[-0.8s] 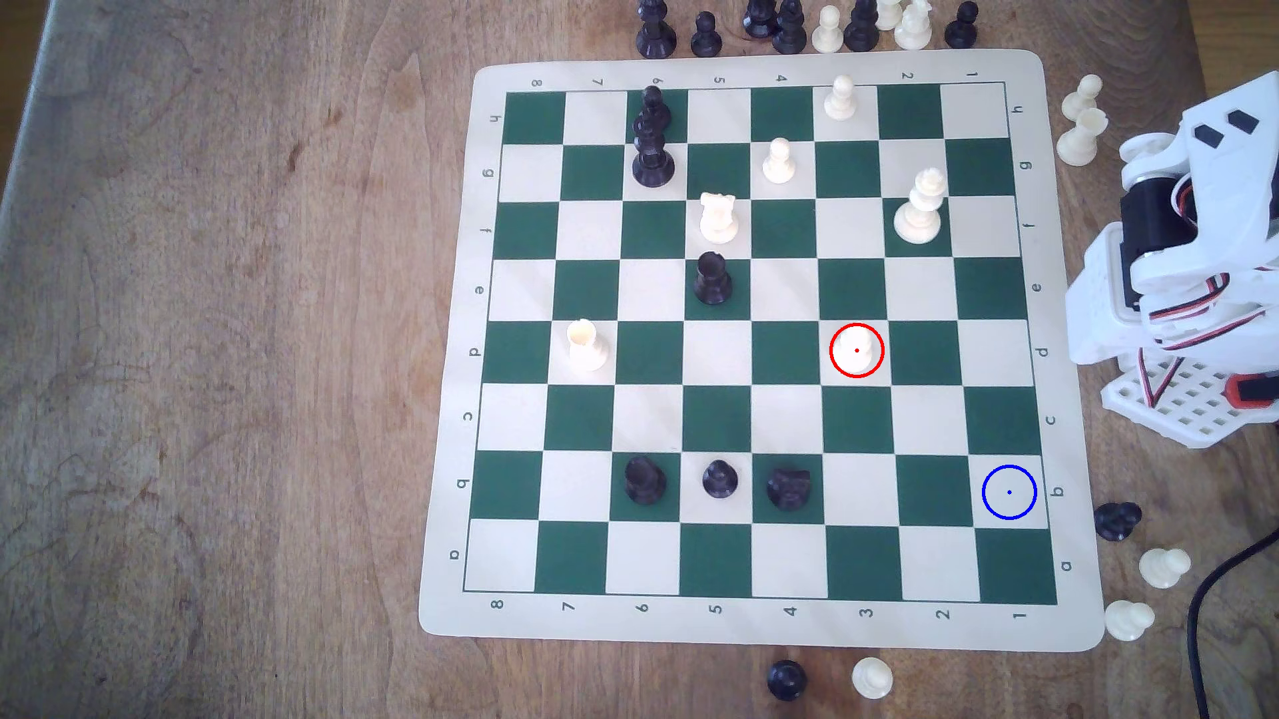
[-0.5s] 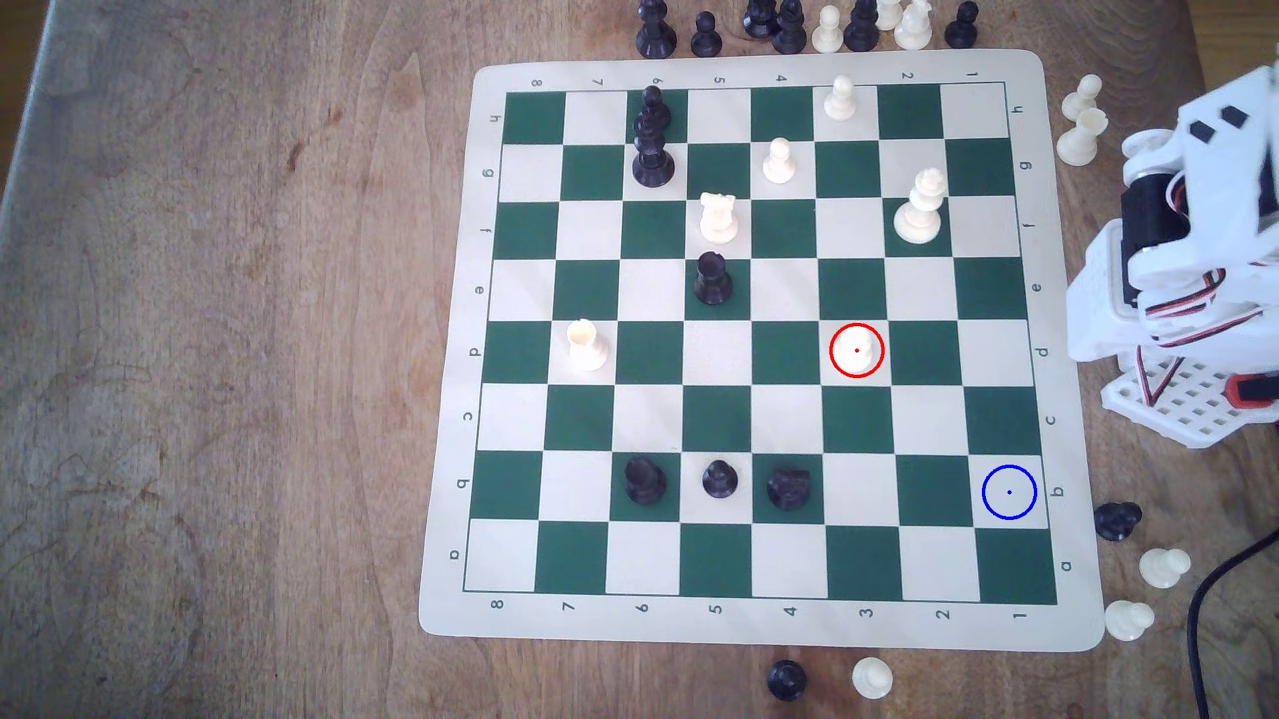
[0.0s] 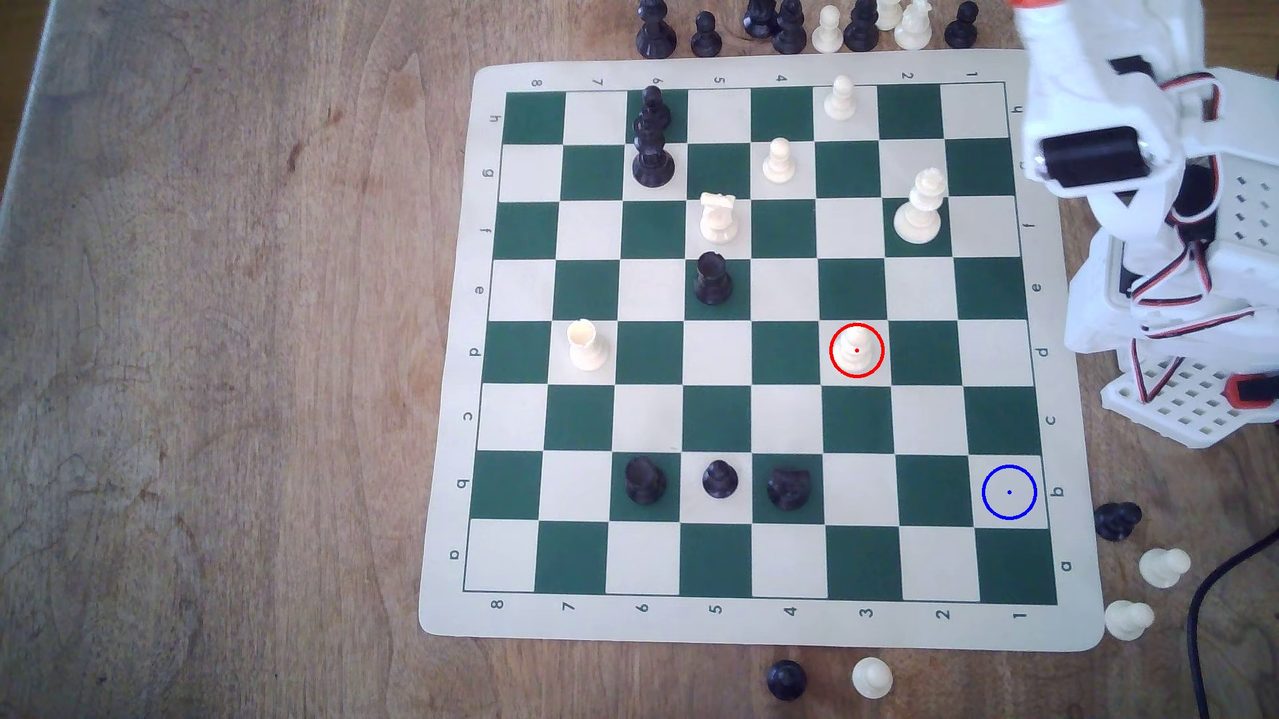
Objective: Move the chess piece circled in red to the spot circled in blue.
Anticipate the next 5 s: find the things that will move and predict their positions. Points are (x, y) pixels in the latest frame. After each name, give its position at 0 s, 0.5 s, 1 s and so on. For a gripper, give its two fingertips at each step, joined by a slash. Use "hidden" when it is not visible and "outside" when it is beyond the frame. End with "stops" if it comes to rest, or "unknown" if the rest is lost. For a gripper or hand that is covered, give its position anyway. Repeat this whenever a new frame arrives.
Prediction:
white chess piece: (855, 350) (855, 350) (855, 350) (855, 350) (855, 350) (855, 350) (855, 350) (855, 350) (855, 350) (861, 344) (931, 445)
gripper: outside (804, 66)/(804, 66) (889, 201)/(889, 201) (877, 301)/(875, 321) (859, 315)/(856, 357) (842, 330)/(840, 369) (838, 333)/(838, 371) (849, 330)/(848, 365) (852, 331)/(851, 343) (864, 325)/(864, 338) (936, 431)/(942, 445)

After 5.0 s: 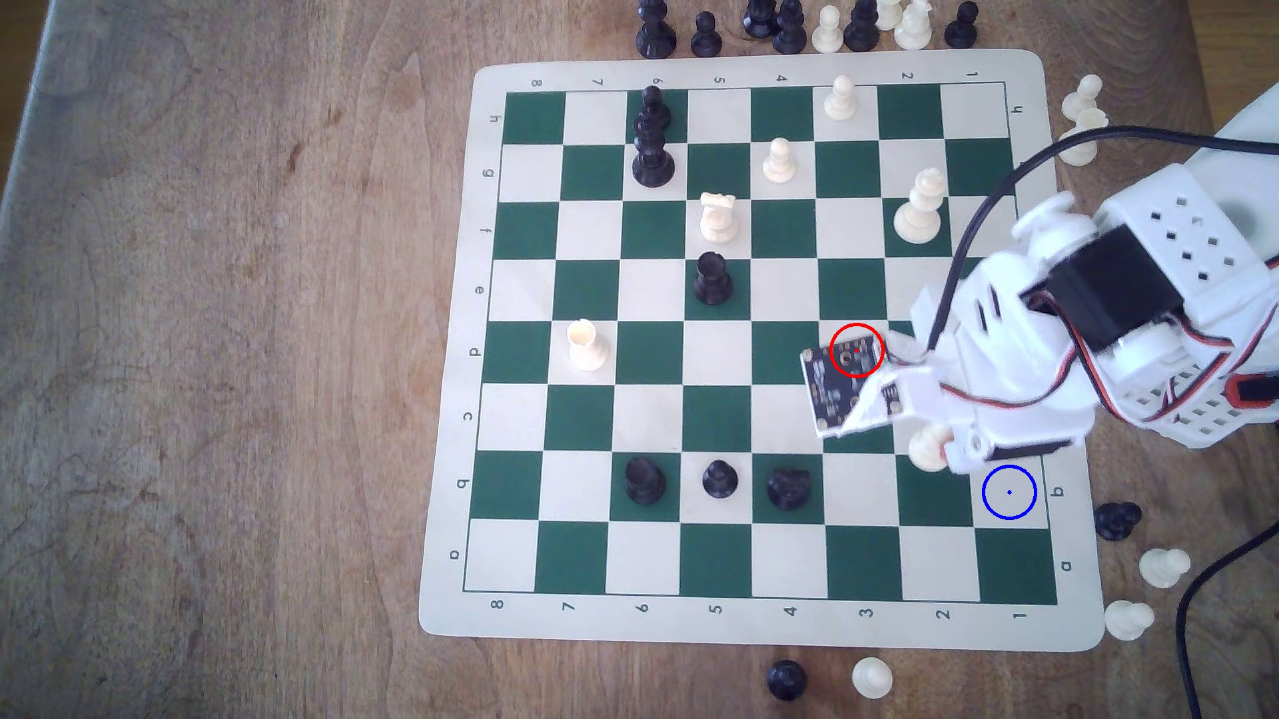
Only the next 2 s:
gripper: (936, 431)/(942, 445) (1005, 505)/(1016, 516) (1012, 488)/(1023, 499) (1003, 479)/(1014, 490) (1006, 469)/(1059, 522)

